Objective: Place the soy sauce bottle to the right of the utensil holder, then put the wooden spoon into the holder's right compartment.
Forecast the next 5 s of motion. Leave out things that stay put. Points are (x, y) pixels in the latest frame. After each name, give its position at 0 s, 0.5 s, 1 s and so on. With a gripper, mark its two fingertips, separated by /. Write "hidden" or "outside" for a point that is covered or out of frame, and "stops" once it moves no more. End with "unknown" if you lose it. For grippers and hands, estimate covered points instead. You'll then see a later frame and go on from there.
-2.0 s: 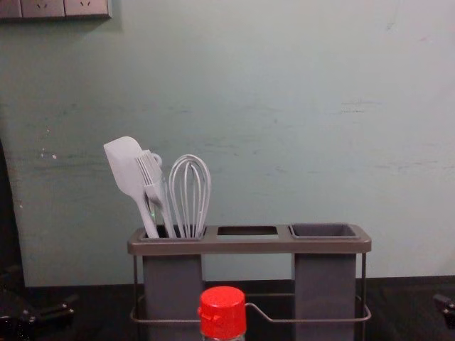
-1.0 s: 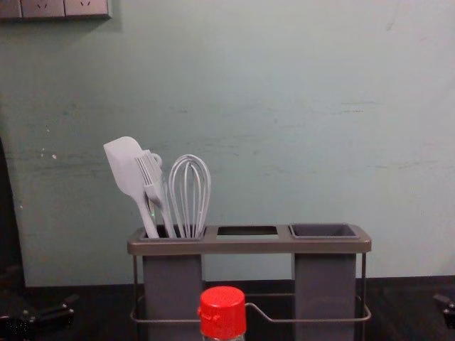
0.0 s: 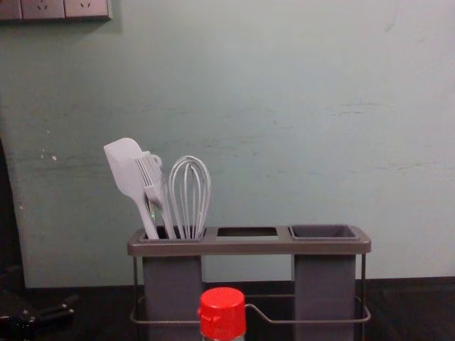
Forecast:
soy sauce bottle with red cap: (223, 315) (223, 315) (223, 315) (223, 315) (223, 315) (224, 314) (225, 313) (226, 312) (274, 292) (388, 273) (447, 296)
robot's right gripper: outside (396, 228)/(434, 200) (295, 326)/(335, 273) outside/(282, 300) outside/(246, 292) outside/(240, 292) (198, 335)/(231, 300) (206, 327)/(227, 305) (239, 274)/(259, 254) (372, 220)/(387, 206) outside

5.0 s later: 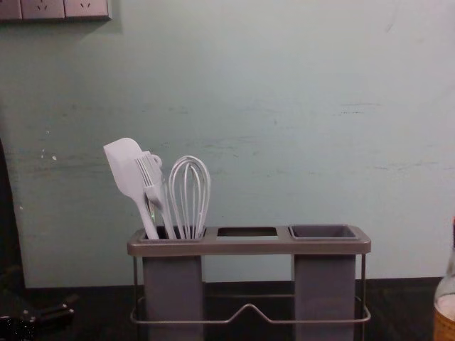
soy sauce bottle with red cap: (447, 296) (446, 295) (427, 287) (411, 285) (410, 286) stops
robot's right gripper: outside outside (415, 240)/(432, 230) (400, 238)/(416, 230) (400, 242)/(416, 234) (395, 244)/(419, 232) (388, 249)/(429, 228) (396, 233)/(440, 212) (398, 176)/(441, 158) (357, 130)/(389, 113) (263, 259)/(299, 228)

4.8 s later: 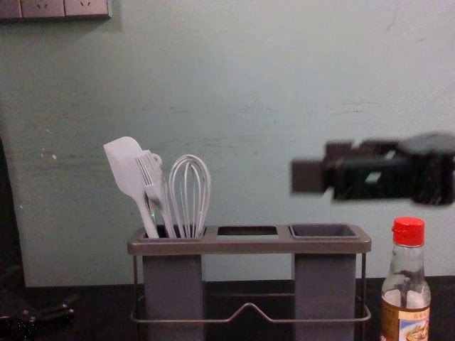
robot's right gripper: (298, 176)/(330, 153) outside/(282, 331) outside outside outside outside outside outside outside outside outside

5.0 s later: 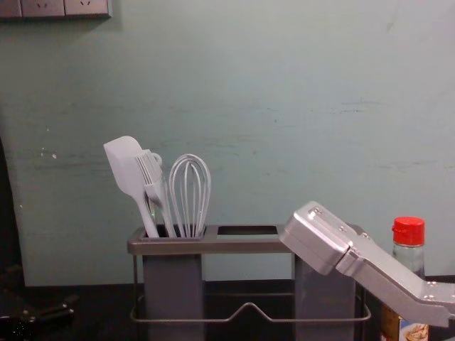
wooden spoon: hidden hidden (283, 257) (297, 122) (278, 110) (271, 115) (275, 129) (281, 141) (287, 152) (299, 165) (307, 184)
robot's right gripper: outside outside (223, 250)/(259, 215) (235, 82)/(279, 61) (226, 57)/(270, 39) (220, 83)/(262, 63) (227, 100)/(268, 79) (227, 114)/(267, 93) (240, 128)/(279, 106) (271, 141)/(309, 119) (283, 170)/(318, 148)

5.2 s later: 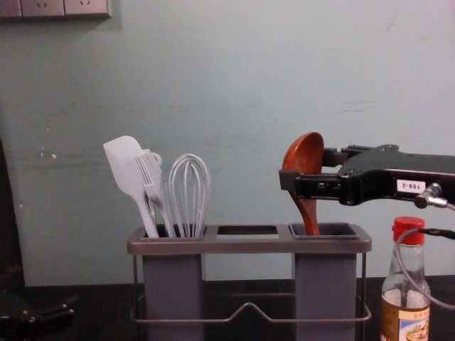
wooden spoon: (307, 193) (308, 196) (300, 203) (293, 206) stops
robot's right gripper: (285, 180)/(320, 158) (287, 187)/(322, 164) (284, 188)/(326, 161) (288, 170)/(331, 143) (334, 114)/(384, 92) (442, 135)/outside outside outside outside stops

